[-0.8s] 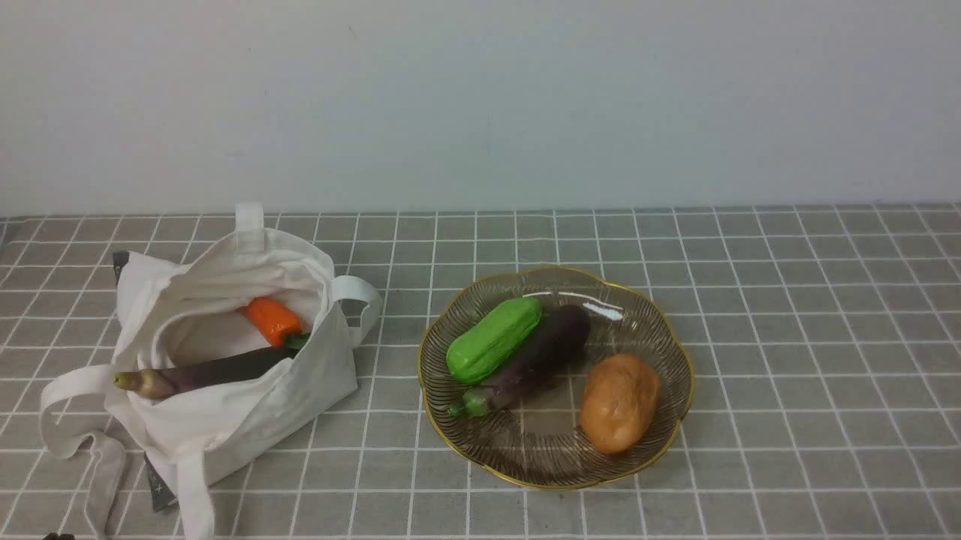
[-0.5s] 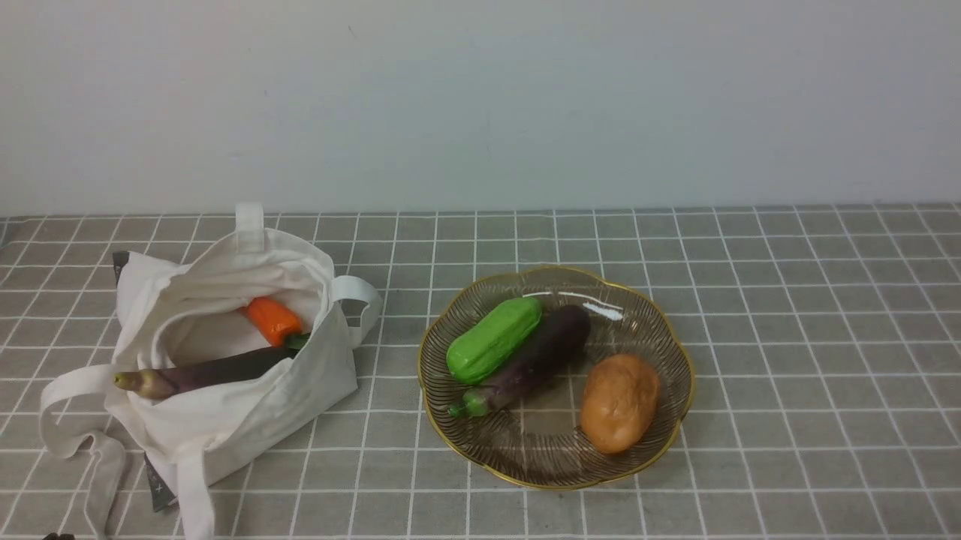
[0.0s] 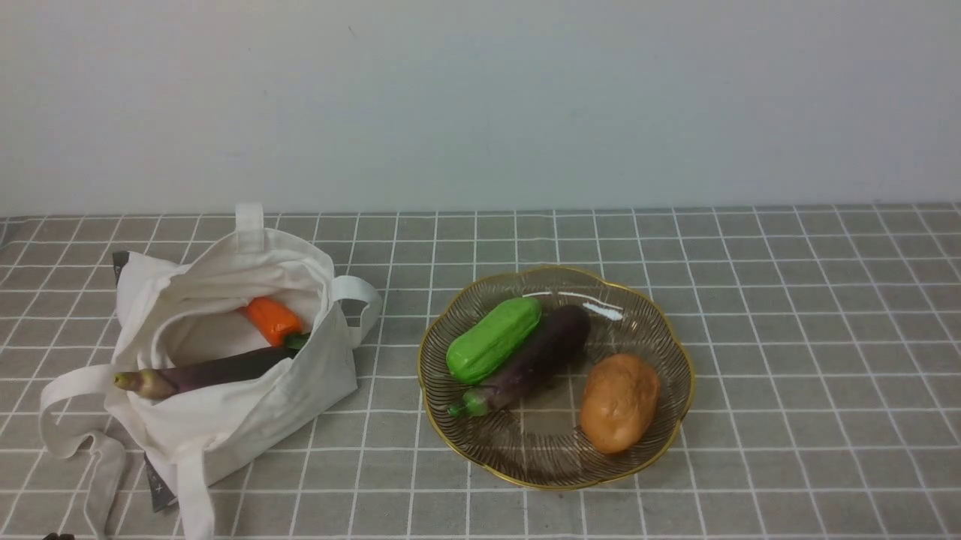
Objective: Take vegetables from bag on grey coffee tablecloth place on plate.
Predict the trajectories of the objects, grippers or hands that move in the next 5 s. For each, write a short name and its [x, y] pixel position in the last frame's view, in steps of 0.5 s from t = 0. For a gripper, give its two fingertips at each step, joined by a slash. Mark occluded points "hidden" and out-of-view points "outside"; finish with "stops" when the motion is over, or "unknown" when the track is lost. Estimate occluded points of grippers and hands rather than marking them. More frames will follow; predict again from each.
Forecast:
dark eggplant with pale yellowish stem: [207, 372] [207, 372] [207, 372] [207, 372] [207, 372] [207, 372] [215, 368] [216, 314] [392, 312] [503, 324] [517, 356]
robot's left gripper: outside [41, 491]/[41, 491] outside [109, 380]/[109, 380] [170, 349]/[174, 351] [169, 347]/[209, 376] [177, 375]/[207, 397] [179, 326]/[209, 339] [291, 243]/[324, 259] [494, 370]/[522, 388] [493, 386]/[553, 420]

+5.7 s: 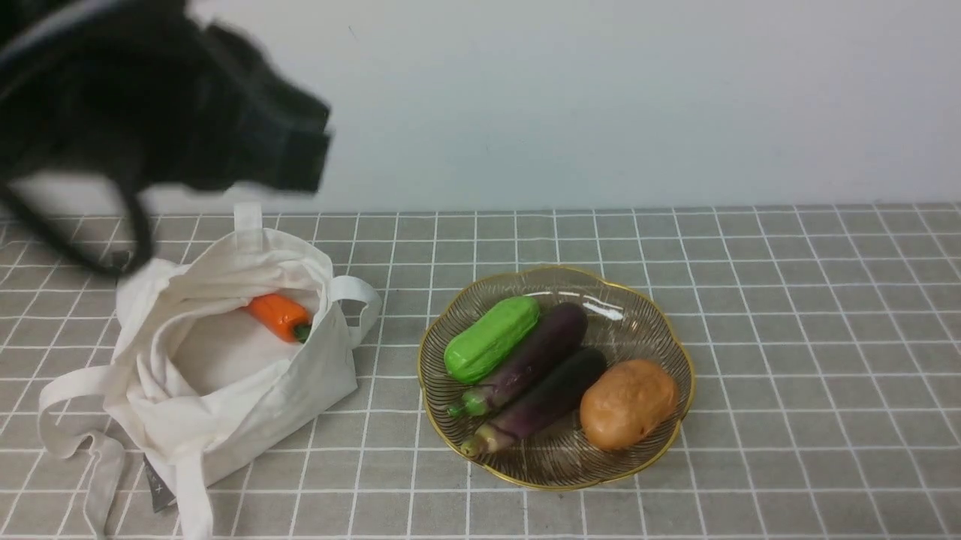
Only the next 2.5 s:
robot's left gripper: [312, 122]/[312, 122] [63, 357]/[63, 357] outside outside outside outside

